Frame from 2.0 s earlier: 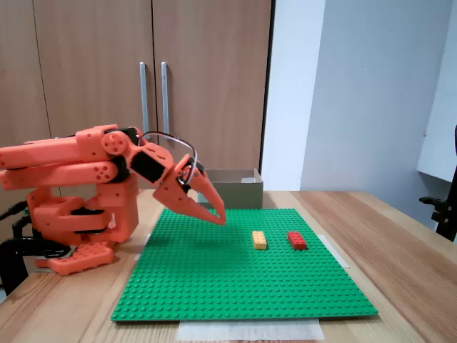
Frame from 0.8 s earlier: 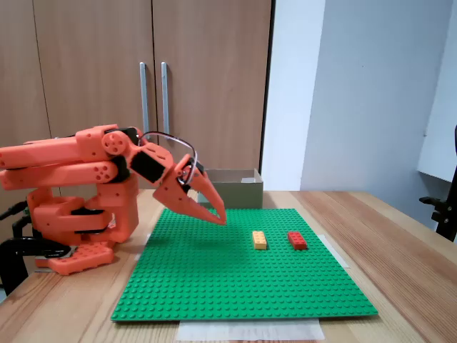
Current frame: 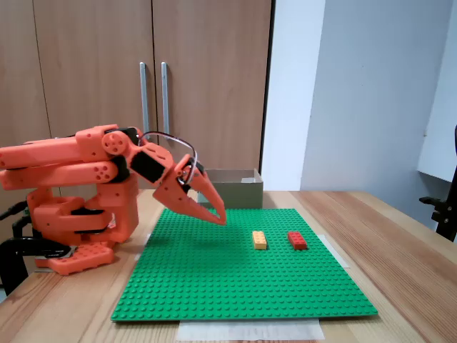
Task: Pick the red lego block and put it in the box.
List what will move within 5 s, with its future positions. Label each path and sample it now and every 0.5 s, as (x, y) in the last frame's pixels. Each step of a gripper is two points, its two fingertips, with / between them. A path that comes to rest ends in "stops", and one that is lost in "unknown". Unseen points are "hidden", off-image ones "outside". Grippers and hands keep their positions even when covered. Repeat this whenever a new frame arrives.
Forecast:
gripper: (222, 232)/(222, 232) (222, 232)/(222, 232) (222, 232)/(222, 232) (222, 233)/(222, 233) (218, 229)/(218, 229) (220, 216)/(229, 211) (234, 201)/(251, 196) (252, 196)/(268, 191) (268, 208)/(285, 203) (265, 224)/(294, 218) (281, 223)/(306, 217)

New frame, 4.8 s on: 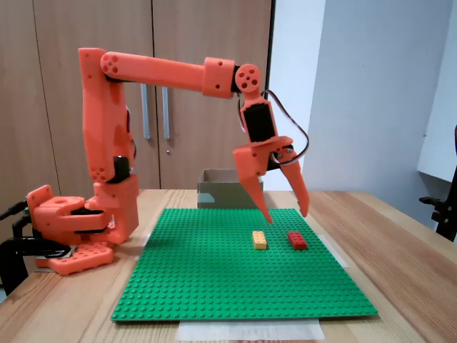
red lego block: (297, 240) (297, 240) (297, 240) (297, 240) (297, 240) (297, 240) (292, 241) (288, 240) (294, 215) (271, 164) (246, 150)
gripper: (276, 224)/(302, 219) (287, 224)/(309, 218) (292, 234)/(315, 229) (286, 239)/(320, 234) (285, 244)/(314, 240) (286, 246)/(307, 243) (284, 245)/(299, 244) (284, 245)/(292, 244) (292, 222)/(300, 220) (274, 175)/(282, 172) (237, 139)/(241, 135)

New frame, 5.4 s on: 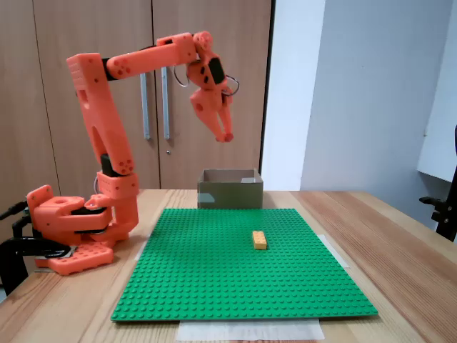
red lego block: (225, 138) (228, 161) (228, 172) hidden hidden hidden hidden hidden hidden hidden hidden
gripper: (224, 139)/(228, 136) (226, 165)/(230, 162) (227, 180)/(231, 178) (227, 195)/(230, 193) (226, 195)/(229, 192) (226, 194)/(229, 191) (228, 193)/(235, 187) (235, 164)/(239, 159) (240, 137)/(242, 135) (247, 134)/(247, 134) (245, 162)/(245, 162)

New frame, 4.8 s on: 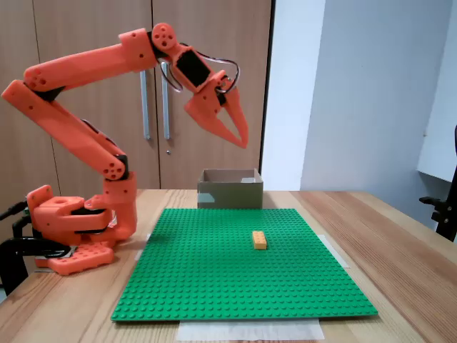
gripper: (248, 150)/(248, 150) (234, 192)/(235, 192) (215, 220)/(215, 220) (210, 233)/(210, 233) (209, 236)/(209, 236) stops

